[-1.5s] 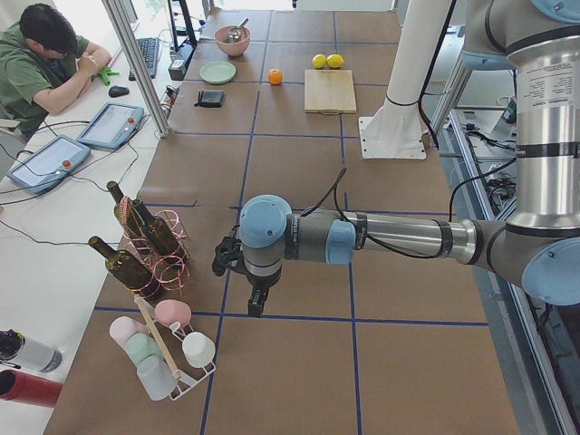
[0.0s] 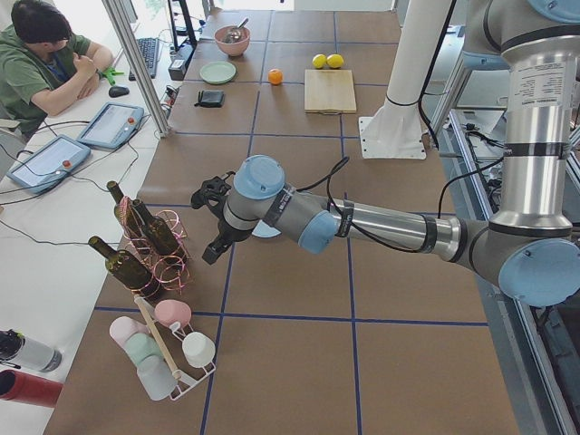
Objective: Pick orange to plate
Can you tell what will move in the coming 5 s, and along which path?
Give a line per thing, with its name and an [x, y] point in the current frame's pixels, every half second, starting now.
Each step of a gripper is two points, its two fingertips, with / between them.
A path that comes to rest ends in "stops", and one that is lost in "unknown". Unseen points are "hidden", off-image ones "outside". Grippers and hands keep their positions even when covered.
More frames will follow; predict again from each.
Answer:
light blue plate: [265, 218] [265, 218] [265, 218] [265, 218] [265, 213] [265, 209] [268, 185] [270, 157] [273, 131] stops
robot's left gripper: [212, 258]/[236, 235] [231, 244]/[251, 221] [256, 239]/[264, 217] [264, 240]/[265, 226] [264, 240]/[265, 228] [264, 228]/[264, 228] [257, 196]/[257, 196] [266, 155]/[266, 155] [274, 144]/[274, 143] [274, 149]/[274, 137] [263, 154]/[270, 137]

